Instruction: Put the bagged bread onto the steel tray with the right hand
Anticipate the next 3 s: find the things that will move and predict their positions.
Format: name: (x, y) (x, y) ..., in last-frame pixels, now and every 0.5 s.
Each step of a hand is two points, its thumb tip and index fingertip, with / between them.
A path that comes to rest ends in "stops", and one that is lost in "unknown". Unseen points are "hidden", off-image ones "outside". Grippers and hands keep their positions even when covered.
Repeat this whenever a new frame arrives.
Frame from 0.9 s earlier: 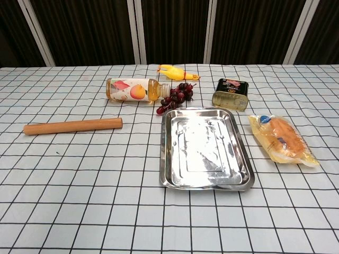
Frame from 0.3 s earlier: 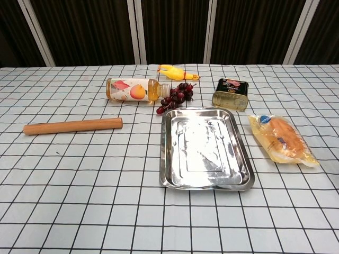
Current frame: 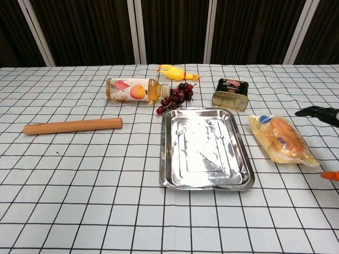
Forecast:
bagged bread: (282, 140) (282, 140) (276, 138) (252, 131) (201, 133) (199, 140) (199, 140)
right robot hand: (322, 175)/(296, 114) (290, 169)/(268, 121) (268, 157)/(254, 124) (245, 148)/(232, 116) (194, 152)/(182, 119) (207, 166)/(186, 109) outside

